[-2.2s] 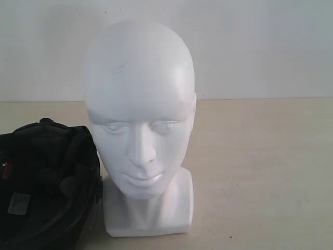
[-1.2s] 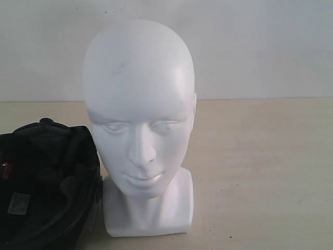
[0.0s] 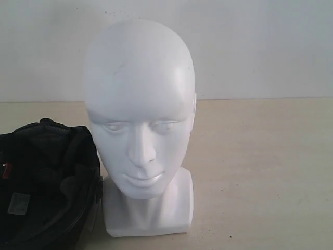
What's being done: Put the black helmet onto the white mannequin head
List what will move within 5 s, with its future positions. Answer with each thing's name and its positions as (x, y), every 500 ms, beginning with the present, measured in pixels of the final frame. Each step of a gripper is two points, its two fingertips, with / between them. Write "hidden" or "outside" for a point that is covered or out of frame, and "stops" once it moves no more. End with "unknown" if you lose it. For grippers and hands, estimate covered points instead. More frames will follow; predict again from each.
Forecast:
black robot gripper: outside outside outside outside outside outside (54, 148)/(41, 160) (70, 173)/(55, 189) (89, 189)/(72, 204) (94, 190)/(81, 201) (74, 228)/(59, 240)

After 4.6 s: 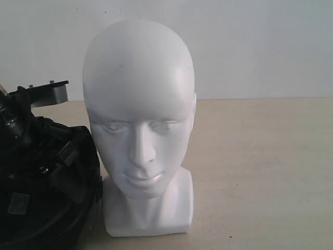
black helmet with tinted visor: (44, 186) (44, 186) (8, 203) (23, 197) (27, 192) (35, 187) stops
black robot gripper: (89, 193)/(77, 204) (70, 237)/(55, 249) (29, 242)/(10, 249) (42, 242)/(21, 249) (31, 242)/(13, 249) (36, 242)/(18, 249) (41, 235)/(23, 241) (54, 224)/(37, 231) (90, 205)/(75, 218) (87, 202)/(73, 214) (87, 200)/(73, 211)

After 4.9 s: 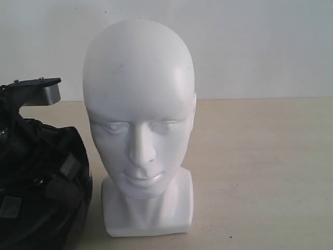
black helmet with tinted visor: (37, 189) (37, 189) (37, 189) (35, 188) (27, 188) (20, 188) (14, 144) (11, 70) hidden hidden hidden
black robot gripper: (87, 198)/(74, 209) (86, 209)/(68, 216) (84, 220)/(63, 223) (77, 225)/(54, 225) (62, 222)/(40, 222) (47, 219)/(26, 219) (36, 165)/(15, 165) (28, 45)/(7, 45) outside outside outside

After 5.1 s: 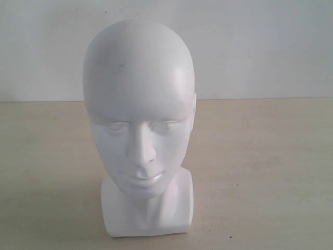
black helmet with tinted visor: hidden (16, 18) (22, 18) (12, 8) (75, 1) (176, 1) (202, 6) (227, 10) (245, 13) (233, 13) (215, 10)

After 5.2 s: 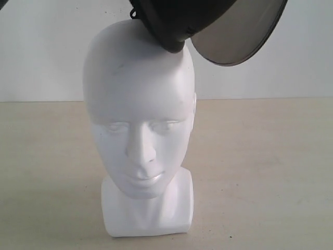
black helmet with tinted visor: (206, 8) (216, 16) (219, 26) (213, 27) (200, 30) (189, 32) (179, 32) (166, 34) (155, 35) (148, 33) (152, 43)
black robot gripper: outside outside (143, 0)/(146, 0) (133, 0)/(138, 0) (122, 0)/(127, 0) (114, 0)/(119, 2) (103, 2)/(108, 10) (88, 8)/(96, 21) (74, 19)/(84, 38) (73, 32)/(80, 51) (84, 67)/(89, 82)

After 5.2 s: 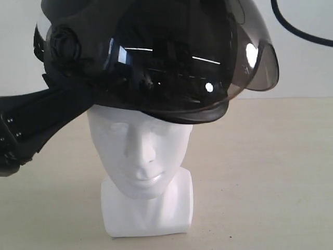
black helmet with tinted visor: (155, 49) (158, 68) (160, 79) stops
black robot gripper: (88, 86)/(95, 99) (79, 104)/(73, 103) (73, 116)/(60, 106) outside (30, 35)/(22, 30) (50, 41)/(38, 51) (71, 48)/(54, 72) (56, 56)/(65, 67) (44, 64)/(73, 63) (44, 71)/(72, 64) (44, 78)/(72, 65)

